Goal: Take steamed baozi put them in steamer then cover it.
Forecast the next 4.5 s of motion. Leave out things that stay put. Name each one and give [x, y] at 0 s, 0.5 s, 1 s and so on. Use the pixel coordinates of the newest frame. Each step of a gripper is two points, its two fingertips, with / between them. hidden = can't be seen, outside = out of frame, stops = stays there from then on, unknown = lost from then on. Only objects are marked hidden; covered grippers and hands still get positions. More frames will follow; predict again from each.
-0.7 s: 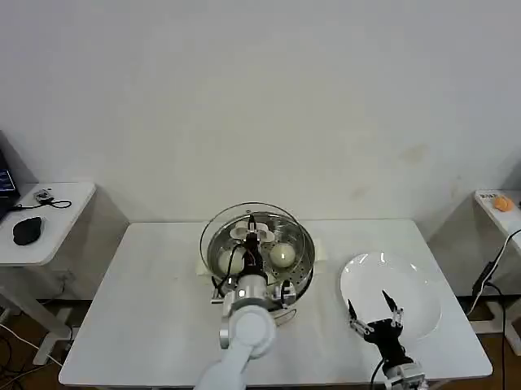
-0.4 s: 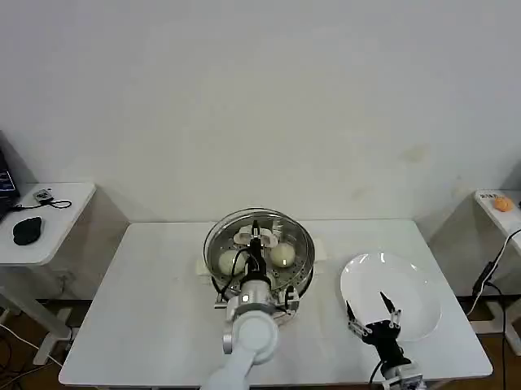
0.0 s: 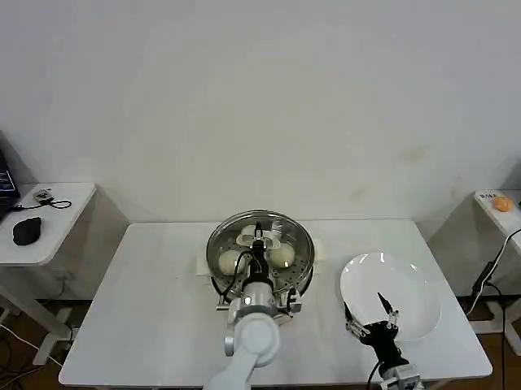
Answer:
robot's left gripper: [264, 227]/[264, 227] [266, 228]/[266, 228] [267, 228]/[267, 228] [266, 218]/[268, 238] [263, 221]/[266, 242] [246, 225]/[254, 246] [187, 239]/[213, 256] [118, 281]/[153, 284] [98, 299]/[133, 297] [102, 305]/[137, 303]
robot's right gripper: [347, 299]/[376, 291] [345, 299]/[374, 292] [343, 300]/[372, 293] [342, 301]/[370, 293] [342, 302]/[370, 294] [343, 305]/[371, 297] [346, 310]/[374, 302] [346, 315]/[375, 306] stops

